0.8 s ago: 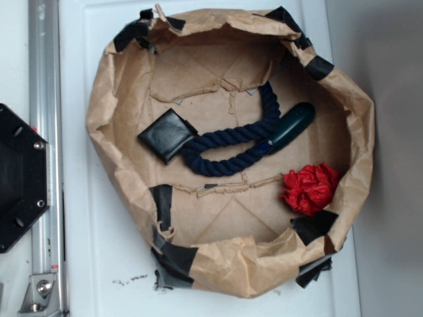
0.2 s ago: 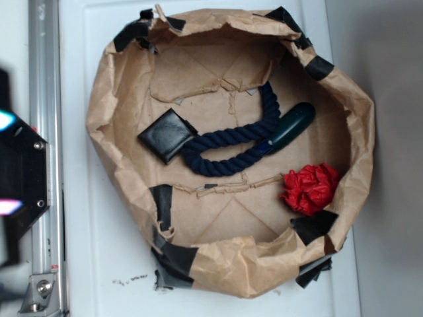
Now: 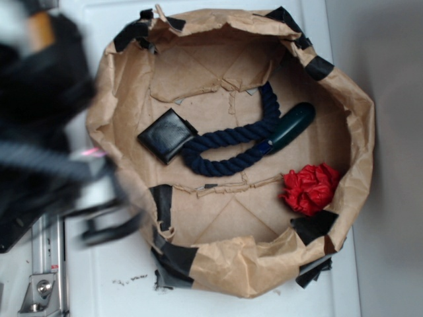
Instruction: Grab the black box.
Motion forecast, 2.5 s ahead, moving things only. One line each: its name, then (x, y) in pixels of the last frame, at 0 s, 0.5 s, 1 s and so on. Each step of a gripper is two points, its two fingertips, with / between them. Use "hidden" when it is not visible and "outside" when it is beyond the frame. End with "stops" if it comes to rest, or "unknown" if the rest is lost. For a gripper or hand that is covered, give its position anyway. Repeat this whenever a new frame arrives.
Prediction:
dark blue rope: (235, 139) (235, 139) (235, 139) (237, 139) (247, 138) (247, 138)
robot's right gripper: (96, 46)/(119, 134) (131, 67)/(161, 126) (173, 79)/(195, 130) (159, 87)/(179, 136) (176, 107)/(187, 141) (178, 87)/(184, 125)

